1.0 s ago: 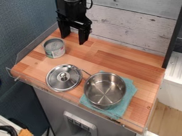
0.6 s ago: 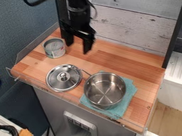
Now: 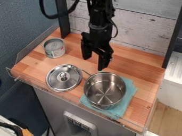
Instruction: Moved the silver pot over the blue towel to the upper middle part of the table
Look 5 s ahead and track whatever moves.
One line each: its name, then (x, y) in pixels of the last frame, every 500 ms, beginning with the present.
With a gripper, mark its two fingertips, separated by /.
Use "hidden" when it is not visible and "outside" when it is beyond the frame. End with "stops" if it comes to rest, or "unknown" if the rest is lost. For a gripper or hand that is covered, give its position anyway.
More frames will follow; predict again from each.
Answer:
silver pot with wire handle: (104, 90) (104, 88) (104, 86) (103, 84) (104, 86) (106, 84) (106, 77) (106, 71) (102, 52) (97, 51) (96, 49)
black robot gripper: (86, 59)/(100, 70) (81, 71)/(94, 84) (84, 77)/(89, 84) (87, 77)/(90, 80) (89, 74)/(96, 80) (90, 70)/(100, 78) (90, 66)/(97, 73) (90, 63)/(94, 67) (88, 44)/(92, 47) (85, 44)/(88, 47) (83, 38)/(88, 42)

